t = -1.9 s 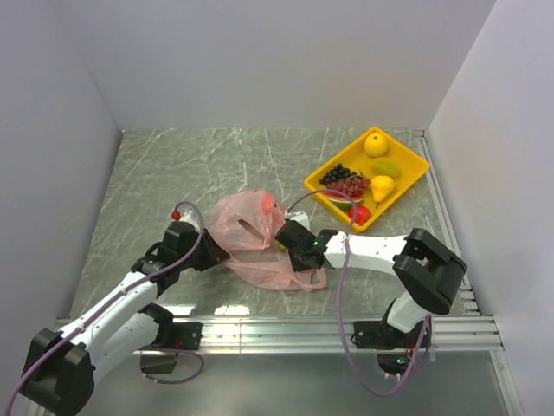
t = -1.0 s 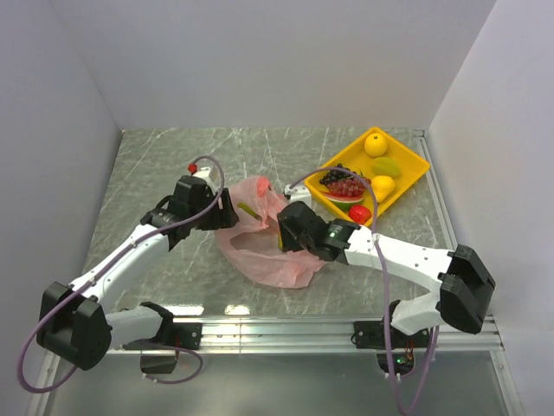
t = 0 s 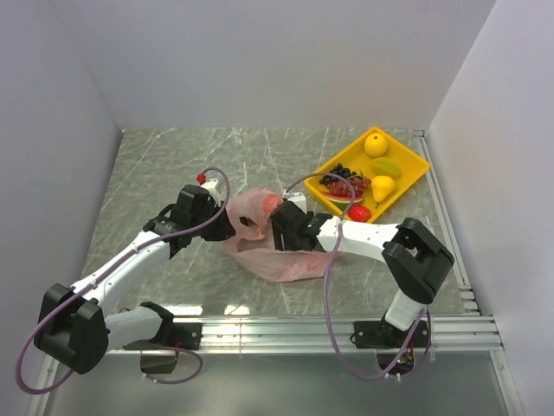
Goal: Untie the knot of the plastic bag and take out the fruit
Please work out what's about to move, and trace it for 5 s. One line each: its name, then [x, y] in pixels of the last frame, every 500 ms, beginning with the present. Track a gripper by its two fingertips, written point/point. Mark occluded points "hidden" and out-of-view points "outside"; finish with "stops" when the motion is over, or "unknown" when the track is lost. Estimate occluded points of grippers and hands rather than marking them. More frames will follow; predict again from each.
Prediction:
orange-green mango: hidden hidden hidden hidden hidden hidden [274, 213] [250, 252] stops
robot's right gripper: [280, 245]/[303, 241] [278, 227]/[303, 222] [278, 227]/[302, 218] [277, 222]/[296, 216] [260, 239]/[273, 232] [278, 209]/[301, 198] [287, 207]/[287, 207] [272, 207]/[272, 207] [284, 221]/[300, 211] [257, 230]/[271, 214] [246, 254]/[263, 235]

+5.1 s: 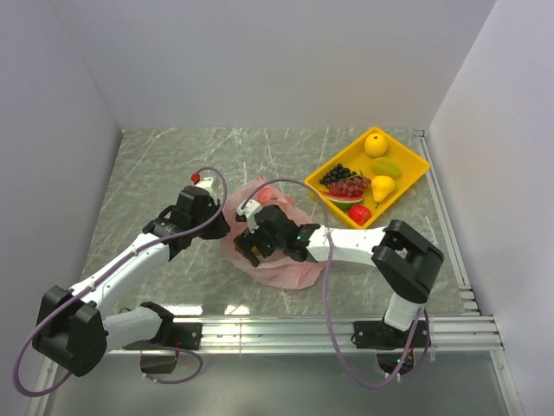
pink plastic bag: [272, 236] [272, 236] [268, 235] [263, 236] [264, 237] [264, 237] [266, 237] [276, 238] [276, 245] [271, 250] [270, 250]
orange-green mango: [249, 248] [248, 245] [249, 242] hidden hidden hidden [360, 162] hidden [360, 162] stops
green apple: hidden hidden hidden hidden [256, 209] [256, 209] [256, 209] [258, 216] [261, 242] [260, 246] [267, 250]
robot's left gripper: [228, 228]/[229, 228] [229, 229]/[230, 229] [223, 227]/[224, 227] [216, 225]/[217, 225] [217, 224]/[217, 224] [216, 224]/[217, 224] [216, 223]/[216, 223] [246, 210]/[246, 210] [233, 237]/[233, 237] [221, 245]/[221, 245] [223, 246]/[223, 246]
robot's right gripper: [245, 255]/[262, 235] [243, 249]/[258, 235] [255, 250]/[266, 239] [262, 231]/[275, 219] [358, 156]/[375, 159] [360, 147]/[375, 154] [350, 161]/[372, 170] [317, 178]/[341, 177] [286, 211]/[305, 199] [251, 255]/[266, 237] [249, 254]/[265, 234]

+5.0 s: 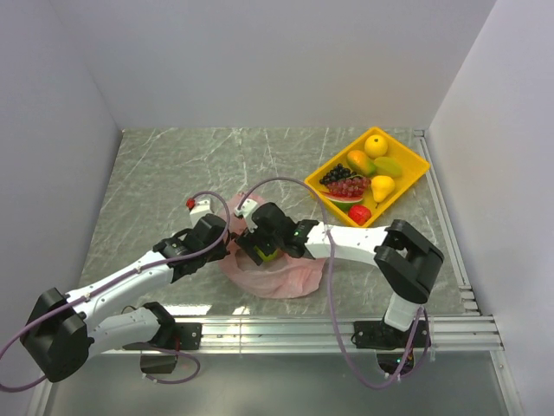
pink plastic bag: [270, 250] [270, 250] [271, 249] [273, 247] [274, 247] [274, 247] [276, 240] [291, 243] [286, 245] [288, 241] [289, 237]
green apple: [267, 250] [269, 252] [269, 244] [297, 210] [359, 174] [371, 197] hidden hidden [374, 197] stops
robot's left gripper: [223, 246]/[223, 246] [224, 247]/[224, 247] [225, 245]/[225, 245] [226, 243]/[226, 243] [227, 242]/[227, 242] [227, 243]/[227, 243] [236, 228]/[236, 228] [243, 240]/[243, 240] [238, 251]/[238, 251] stops
robot's right gripper: [249, 254]/[265, 234] [250, 254]/[265, 236] [253, 242]/[265, 228] [280, 197]/[298, 186] [370, 155]/[390, 159] [362, 172]/[387, 180] [326, 181]/[352, 181] [306, 201]/[329, 192] [267, 248]/[283, 233] [267, 240]/[285, 226] [271, 241]/[290, 229]

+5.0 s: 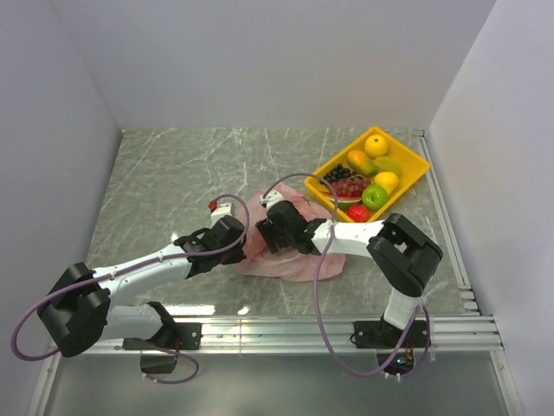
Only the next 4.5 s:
pink plastic bag: [289, 237] [288, 231] [278, 228] [252, 221] [226, 214] [224, 211] [205, 197] [191, 191] stops
dark purple plum: hidden [269, 230] [272, 214] hidden hidden hidden [380, 162] stops
robot's left gripper: [242, 252]/[242, 252] [242, 252]/[242, 252] [229, 237]/[229, 237] [199, 217]/[199, 217] [178, 214]/[178, 214] [173, 212]/[173, 212] [139, 185]/[159, 171] [85, 187]/[120, 167] [23, 227]/[57, 204] [30, 221]/[63, 198]
robot's right gripper: [270, 241]/[289, 229] [268, 232]/[276, 228] [268, 224]/[280, 215] [346, 169]/[362, 170] [388, 167]/[402, 175] [390, 147]/[415, 162] [401, 162]/[428, 175] [404, 186]/[435, 194] [420, 201]/[455, 208] [418, 200]/[452, 207]

